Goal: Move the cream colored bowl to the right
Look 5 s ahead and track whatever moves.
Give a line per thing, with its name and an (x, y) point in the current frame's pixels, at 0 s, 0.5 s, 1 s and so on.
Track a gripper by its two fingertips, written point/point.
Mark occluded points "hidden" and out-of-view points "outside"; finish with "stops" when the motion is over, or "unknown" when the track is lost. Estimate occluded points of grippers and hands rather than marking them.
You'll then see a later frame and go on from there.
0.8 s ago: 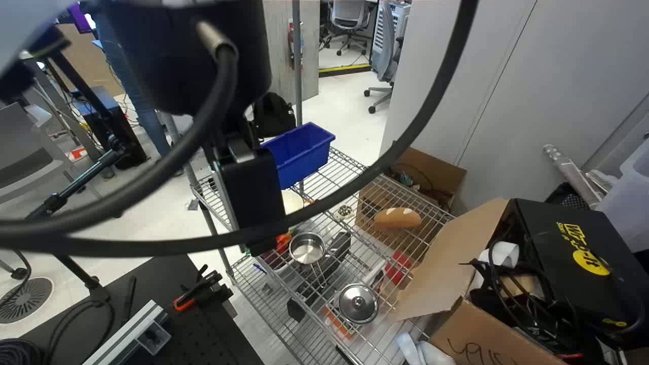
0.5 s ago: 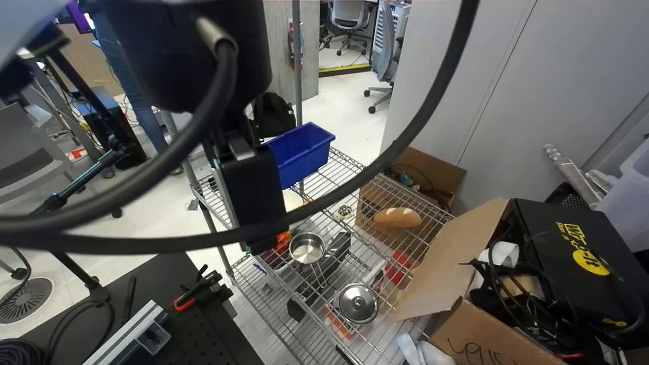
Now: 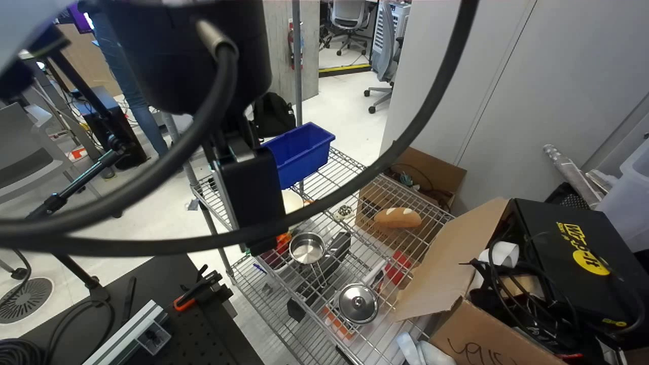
cream bowl with teal outside: (284, 210) (284, 210) (284, 210) (284, 210) (284, 210) (284, 210) (284, 210) (283, 209) (285, 200) (314, 197) (362, 219)
gripper: (265, 248)/(237, 185) (270, 235)/(253, 192) (267, 229)/(260, 200) (280, 227)/(275, 201) (283, 228)/(276, 205) (290, 238)/(282, 216) (292, 236)/(283, 216) (286, 232)/(282, 224) (287, 222)/(286, 221) (313, 199)/(312, 198) (381, 241)/(381, 239)

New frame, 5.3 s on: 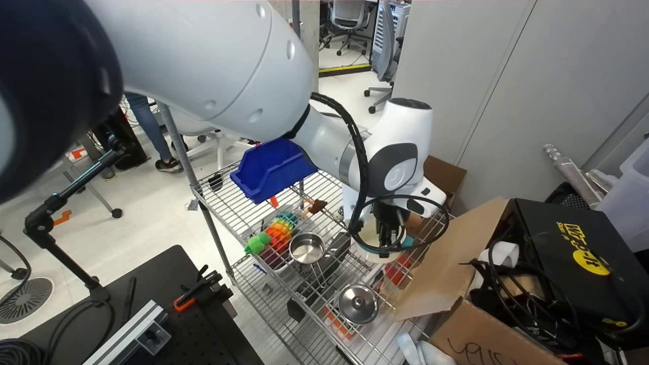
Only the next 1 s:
gripper: (385, 256)/(384, 254) (379, 266)/(379, 264) (380, 271)/(378, 261)

